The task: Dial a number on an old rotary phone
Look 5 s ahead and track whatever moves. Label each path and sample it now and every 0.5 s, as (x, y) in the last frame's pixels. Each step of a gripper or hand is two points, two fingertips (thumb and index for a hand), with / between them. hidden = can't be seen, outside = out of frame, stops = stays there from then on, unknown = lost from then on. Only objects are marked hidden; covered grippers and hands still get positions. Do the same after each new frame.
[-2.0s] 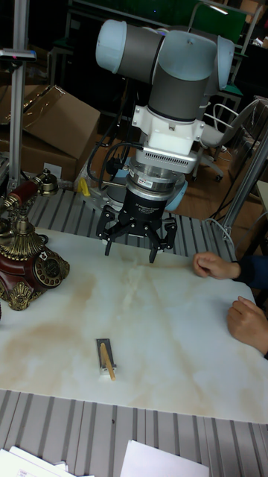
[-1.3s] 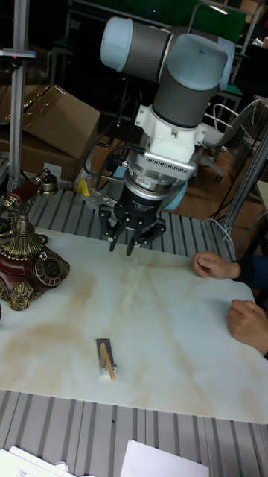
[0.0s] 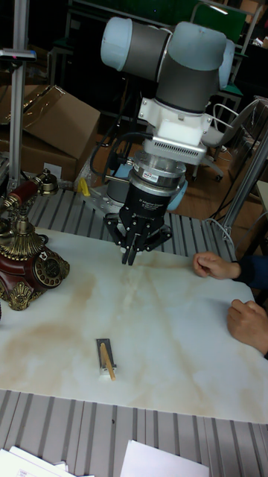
black two-finger gripper: (124, 264)/(130, 265) (129, 275)/(134, 276) (135, 290)/(139, 291) (137, 296)/(141, 296) (134, 295)/(139, 295) (131, 294)/(137, 295) (127, 293)/(135, 294) (121, 308)/(131, 308) (116, 326)/(128, 326) (110, 345)/(124, 344) (109, 354)/(122, 353)

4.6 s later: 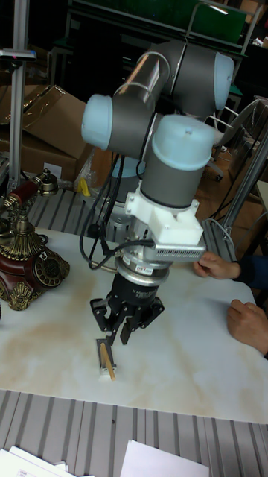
wooden stick: (108, 362) (108, 362) (108, 362) (108, 362) (107, 361) (106, 360) (106, 359) (106, 359) (108, 348) (111, 334) (111, 320)
black two-finger gripper: (110, 345)/(124, 344) (108, 357)/(122, 355) (107, 368)/(120, 367) (105, 376)/(118, 374) (104, 375)/(117, 374) (103, 375)/(117, 375) (103, 375)/(115, 375) (104, 375)/(113, 374) (107, 364)/(116, 363) (111, 351)/(120, 348) (113, 335)/(122, 333)
hand on the left: (199, 261)/(204, 273) (199, 260)/(204, 273) (198, 260)/(204, 273) (198, 260)/(204, 273) (198, 260)/(204, 273) (198, 260)/(204, 273) (198, 260)/(204, 273) (198, 260)/(204, 273) (198, 260)/(204, 273) (198, 260)/(204, 273) (168, 254)/(167, 262)
hand on the right: (245, 304)/(235, 305) (245, 304)/(235, 305) (245, 304)/(235, 305) (245, 304)/(235, 305) (245, 304)/(235, 305) (245, 304)/(235, 305) (245, 304)/(235, 305) (245, 304)/(235, 305) (245, 304)/(235, 305) (245, 304)/(235, 305) (239, 297)/(229, 297)

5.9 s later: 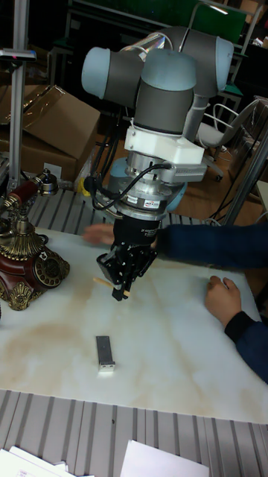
wooden stick: (111, 287) (103, 283) (94, 279) (86, 277) (78, 278) (70, 278) (63, 274) (57, 270) (51, 269) (48, 267) (48, 266)
black two-finger gripper: (118, 300)/(126, 298) (109, 296)/(116, 294) (100, 292)/(107, 290) (91, 291)/(99, 288) (83, 292)/(91, 289) (75, 292)/(83, 289) (67, 286)/(75, 284) (60, 282)/(68, 281) (54, 281)/(62, 279) (51, 280)/(59, 278) (50, 279)/(58, 277)
hand on the left: (98, 240)/(84, 236) (77, 242)/(64, 233) (57, 243)/(43, 230) (44, 244)/(31, 228) stops

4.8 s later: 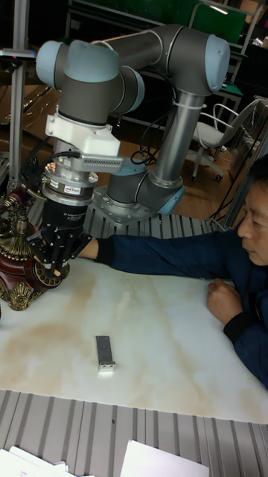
black two-finger gripper: (49, 279)/(58, 277) (50, 278)/(59, 277) (51, 278)/(60, 276) (52, 277)/(61, 276) (52, 276)/(61, 275) (52, 277)/(61, 276) (52, 277)/(61, 277) (51, 278)/(60, 277) (50, 276)/(59, 275) (49, 273)/(59, 273) (50, 276)/(59, 276)

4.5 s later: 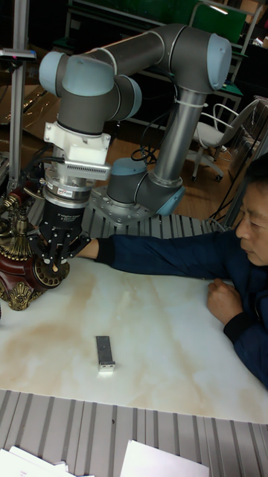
wooden stick: (49, 262) (50, 264) (51, 266) (51, 267) (51, 266) (51, 264) (50, 263) (50, 262) (50, 260) stops
black two-finger gripper: (49, 273)/(59, 273) (50, 276)/(59, 276) (51, 279)/(60, 278) (51, 280)/(61, 279) (51, 279)/(60, 278) (50, 277)/(59, 277) (50, 276)/(59, 276) (49, 275)/(59, 274) (49, 273)/(59, 273) stops
hand on the right: (224, 284)/(216, 281) (224, 284)/(216, 281) (224, 284)/(216, 281) (224, 284)/(216, 281) (224, 284)/(216, 281) (224, 284)/(216, 281) (224, 284)/(216, 281) (221, 281)/(210, 281) (214, 275)/(194, 280) (212, 274)/(191, 280) (213, 274)/(190, 280)

